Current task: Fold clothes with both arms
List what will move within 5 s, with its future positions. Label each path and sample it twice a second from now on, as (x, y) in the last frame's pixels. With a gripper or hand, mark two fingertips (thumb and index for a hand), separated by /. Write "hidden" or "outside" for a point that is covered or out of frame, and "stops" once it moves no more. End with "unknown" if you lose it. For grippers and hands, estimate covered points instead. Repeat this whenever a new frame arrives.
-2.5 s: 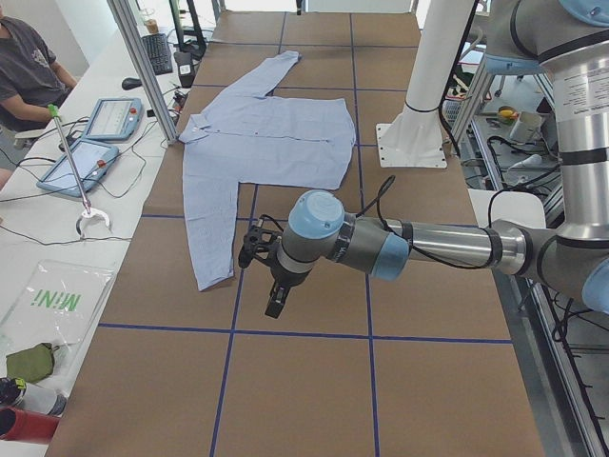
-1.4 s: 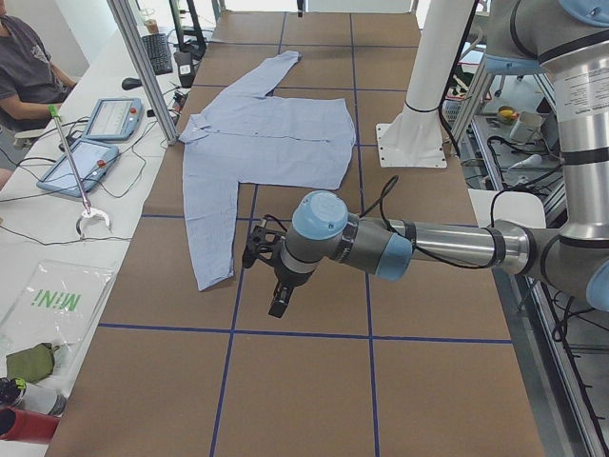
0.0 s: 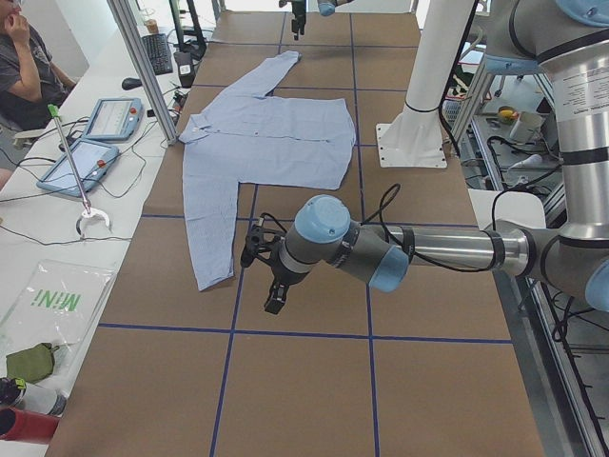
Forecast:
person's hand: (8, 21)/(15, 14) (22, 28)/(30, 25) (36, 35)/(44, 35) outside outside outside outside outside outside outside outside
robot's right gripper: (297, 41)/(302, 36) (296, 49)/(301, 44) (295, 52)/(300, 47) (294, 53)/(299, 48) (295, 55)/(300, 50) (297, 56)/(301, 52) (297, 54)/(297, 54) (282, 58)/(282, 58) (263, 79)/(263, 79) (244, 95)/(244, 95) (241, 112)/(241, 112)

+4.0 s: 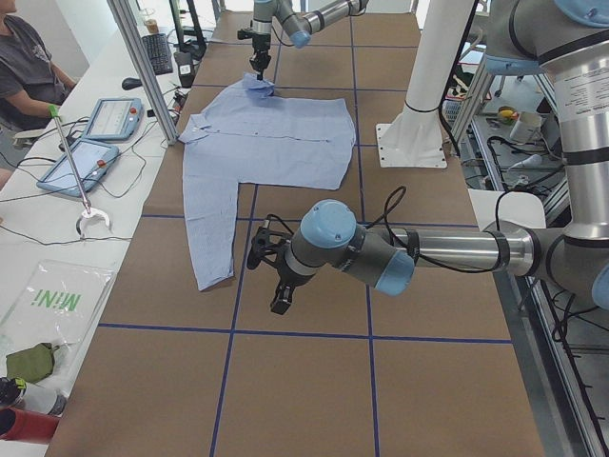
robot's left gripper: (274, 305)/(284, 272) (276, 305)/(286, 272) (278, 305)/(287, 272) (278, 305)/(288, 272) (280, 305)/(289, 272) (281, 302)/(291, 269) (282, 294)/(293, 261) (252, 299)/(259, 267) (231, 296)/(239, 268) (232, 276)/(234, 253) (232, 278)/(233, 259)
robot's right gripper: (261, 80)/(261, 80) (243, 97)/(243, 97) (241, 113)/(241, 113) (241, 120)/(241, 120) (236, 125)/(236, 125) (237, 134)/(240, 133) (237, 136)/(249, 133) (243, 110)/(255, 108) (253, 83)/(264, 81) (260, 72)/(270, 70) (261, 71)/(271, 69)

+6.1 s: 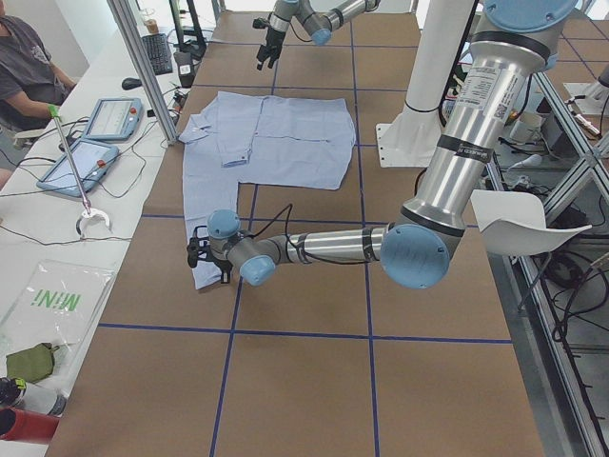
light blue shirt: (256, 156) (259, 152) (261, 148) (264, 144) stops
robot's left gripper: (227, 275)/(228, 273) (218, 255)/(218, 254) (211, 187)/(211, 187) (243, 125)/(243, 125) (257, 97)/(257, 97) (265, 99)/(265, 99) (268, 98)/(265, 88) (279, 100)/(276, 82) (290, 112)/(290, 94) stops
robot's right gripper: (259, 70)/(269, 68) (260, 71)/(270, 69) (265, 66)/(275, 64) (265, 44)/(274, 41) (269, 37)/(277, 34) (269, 37)/(277, 34) (269, 38)/(278, 35) (282, 55)/(291, 54) (317, 75)/(326, 73) (339, 93)/(348, 89) (341, 103)/(350, 98)

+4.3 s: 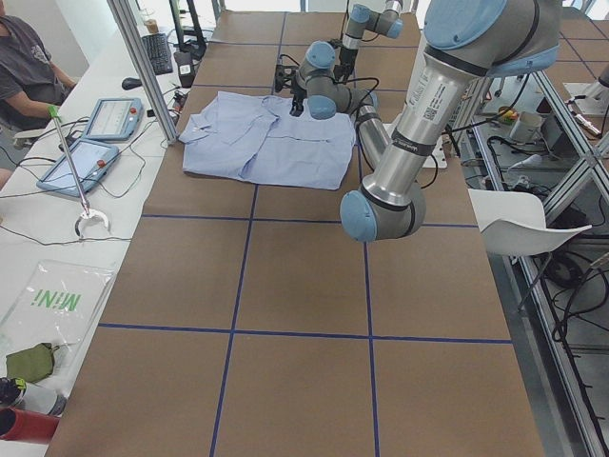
robot's left gripper: (291, 114)/(292, 94) (292, 114)/(292, 95) (292, 116)/(292, 97) (292, 118)/(292, 99) (292, 118)/(292, 98) (297, 128)/(296, 109) (329, 164)/(325, 148) (336, 179)/(331, 166) (335, 186)/(331, 175) (334, 189)/(331, 179) (335, 190)/(331, 181)
robot's right gripper: (334, 88)/(343, 84) (342, 101)/(350, 96) (341, 103)/(348, 98) (340, 102)/(346, 98) stops

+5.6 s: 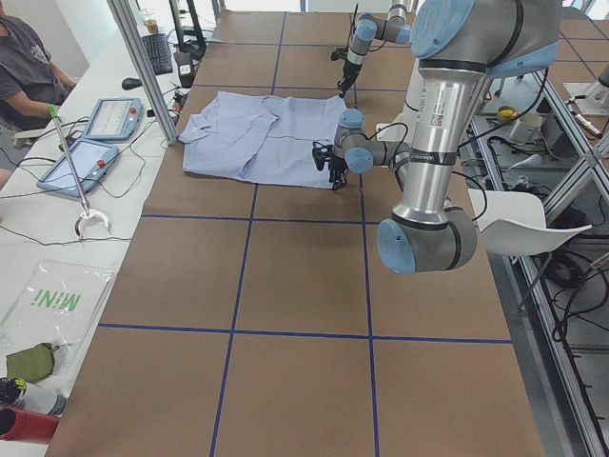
robot's left gripper: (334, 190)/(331, 182) (334, 191)/(332, 185) (333, 187)/(333, 187) (333, 179)/(333, 179) (341, 171)/(341, 171) (365, 161)/(365, 161) (370, 148)/(370, 148) (334, 131)/(334, 130) (312, 128)/(312, 128) (279, 133)/(279, 133) (256, 141)/(256, 141)
robot's right gripper: (341, 97)/(341, 97) (341, 97)/(341, 97) (341, 97)/(341, 97) (340, 97)/(341, 97) (343, 92)/(344, 92) (356, 91)/(356, 91) (356, 85)/(356, 84) (332, 71)/(332, 71) (313, 51)/(313, 51) (298, 55)/(298, 55) (273, 65)/(273, 65)

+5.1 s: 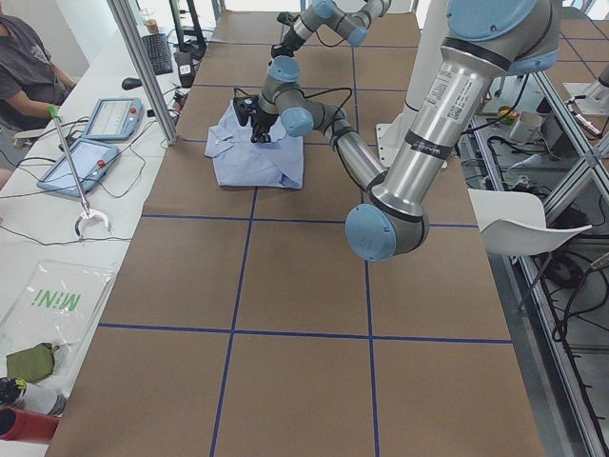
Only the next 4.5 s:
robot's left gripper: (254, 142)/(254, 142) (236, 159)/(236, 159) (226, 173)/(226, 173) (217, 186)/(217, 186) (214, 197)/(214, 181) (216, 186)/(216, 165) stops
robot's right gripper: (271, 66)/(271, 66) (250, 78)/(250, 78) (238, 92)/(238, 92) (229, 91)/(229, 91) (225, 90)/(226, 90) (226, 86)/(235, 87) (260, 90)/(270, 91) (277, 96)/(287, 97) (282, 100)/(292, 100) (286, 101)/(289, 101)

